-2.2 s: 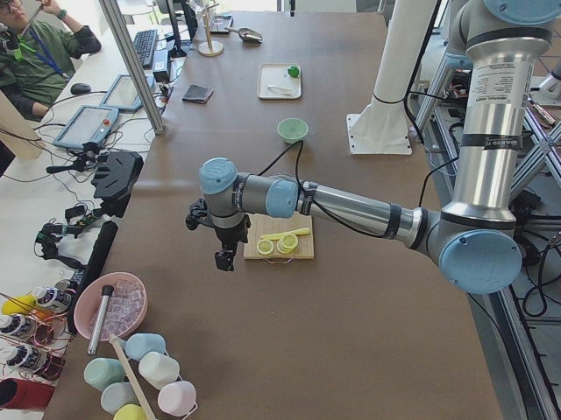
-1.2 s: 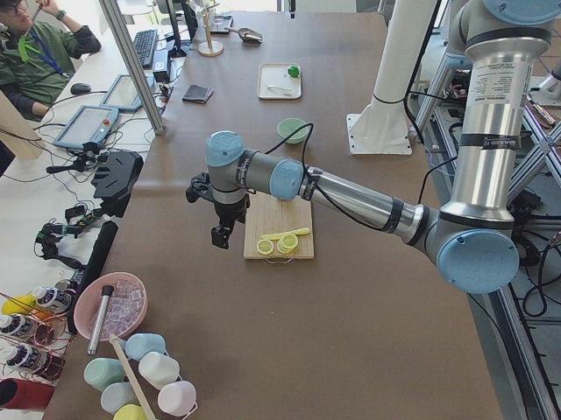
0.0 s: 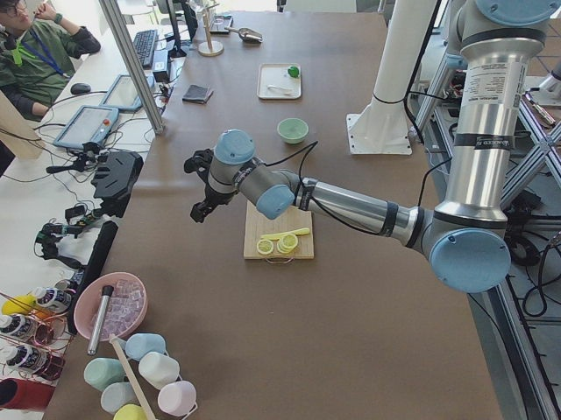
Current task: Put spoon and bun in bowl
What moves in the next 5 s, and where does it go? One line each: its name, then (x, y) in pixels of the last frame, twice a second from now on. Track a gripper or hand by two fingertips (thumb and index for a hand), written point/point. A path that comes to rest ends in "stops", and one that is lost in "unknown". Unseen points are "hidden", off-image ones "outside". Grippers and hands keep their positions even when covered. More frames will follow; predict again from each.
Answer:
white spoon: (280, 89) (280, 89) (280, 89) (280, 89) (280, 89) (280, 89) (281, 94) (282, 102) (282, 113) (283, 122) (284, 123)
left gripper: (192, 217)/(199, 222) (197, 217)/(204, 223) (201, 218)/(208, 223) (201, 218)/(208, 223) (202, 218)/(209, 223) (202, 218)/(209, 223) (202, 218)/(209, 223) (202, 218)/(209, 223) (203, 217)/(210, 223) (210, 214)/(216, 219) (229, 207)/(235, 211)
right gripper: (279, 11)/(281, 11) (273, 38)/(275, 39) (268, 62)/(269, 64) (270, 75)/(271, 77) (272, 88)/(273, 90) (273, 88)/(274, 91) (274, 93)/(275, 95) (274, 101)/(276, 103) (273, 110)/(275, 112) (269, 110)/(272, 112) (265, 91)/(268, 94)

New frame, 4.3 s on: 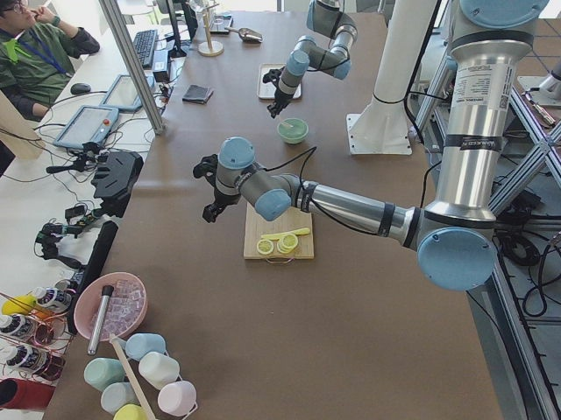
white bun: hidden hidden hidden (281, 192) (281, 192) (281, 192) (281, 191) (277, 176) (281, 160) (288, 144) (294, 132)
left gripper: (203, 217)/(210, 222) (223, 209)/(229, 213) (243, 201)/(247, 205) (262, 193)/(266, 196) (268, 193)/(270, 198) (274, 193)/(274, 199) (279, 193)/(278, 200) (276, 176)/(278, 182) (279, 159)/(283, 165) (286, 143)/(290, 147) (286, 133)/(290, 137)
right gripper: (271, 115)/(273, 118) (266, 97)/(269, 100) (262, 79)/(265, 82) (258, 61)/(260, 64) (258, 56)/(260, 58) (258, 51)/(260, 53) (259, 45)/(260, 47) stops

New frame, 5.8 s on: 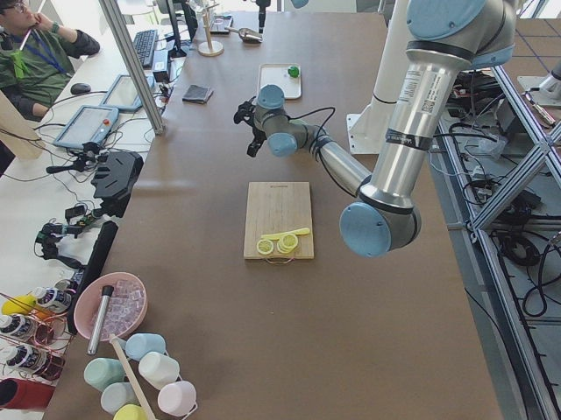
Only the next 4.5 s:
left gripper: (248, 153)/(252, 157) (240, 205)/(246, 209) (231, 258)/(239, 261) (226, 296)/(235, 299) (229, 300)/(238, 303) (233, 305)/(241, 307) stops
person's raised hand: (32, 24)/(32, 17) (31, 23)/(32, 16) (31, 22)/(32, 15) (31, 21)/(32, 14) (30, 21)/(32, 14) (30, 20)/(32, 13) (40, 8)/(39, 3) outside outside outside

